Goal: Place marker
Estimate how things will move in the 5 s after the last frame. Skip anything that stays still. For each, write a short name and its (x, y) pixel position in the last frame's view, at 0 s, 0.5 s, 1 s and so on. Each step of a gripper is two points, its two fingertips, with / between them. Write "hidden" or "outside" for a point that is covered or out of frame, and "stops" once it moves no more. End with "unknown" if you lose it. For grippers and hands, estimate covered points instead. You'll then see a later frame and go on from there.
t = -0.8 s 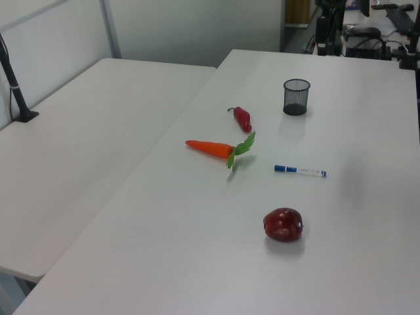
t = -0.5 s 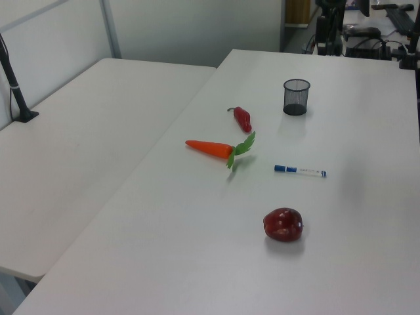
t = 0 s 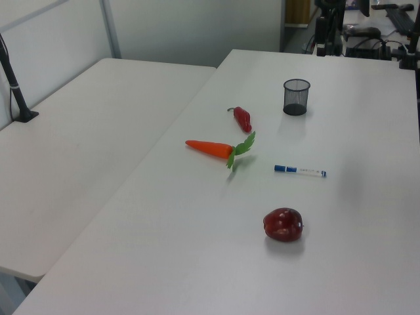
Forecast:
blue and white marker: (300, 171) (300, 171) (300, 171) (300, 171) (300, 171) (300, 171) (300, 172) (300, 170) (303, 142) (309, 102) (320, 78)
gripper: (329, 42)/(320, 56) (316, 60)/(308, 74) (300, 99)/(296, 115) (294, 133)/(290, 151) (290, 157)/(285, 173) (288, 167)/(285, 177) (286, 171)/(285, 175) (286, 170)/(285, 173) (288, 142)/(287, 145) (294, 98)/(293, 101) (302, 77)/(301, 79)

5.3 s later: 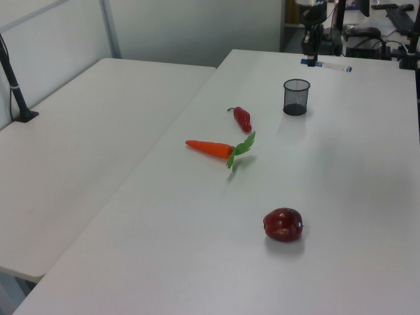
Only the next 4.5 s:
blue and white marker: (326, 66) (316, 51) (295, 47) (290, 59) (290, 69) (288, 74) (294, 89) stops
gripper: (313, 64)/(312, 66) (306, 47)/(304, 49) (287, 40)/(285, 42) (285, 49)/(282, 51) (282, 64)/(279, 66) (282, 66)/(279, 68) (286, 63)/(276, 70) (288, 58)/(272, 69) (273, 61)/(258, 73) (287, 62)/(275, 78)

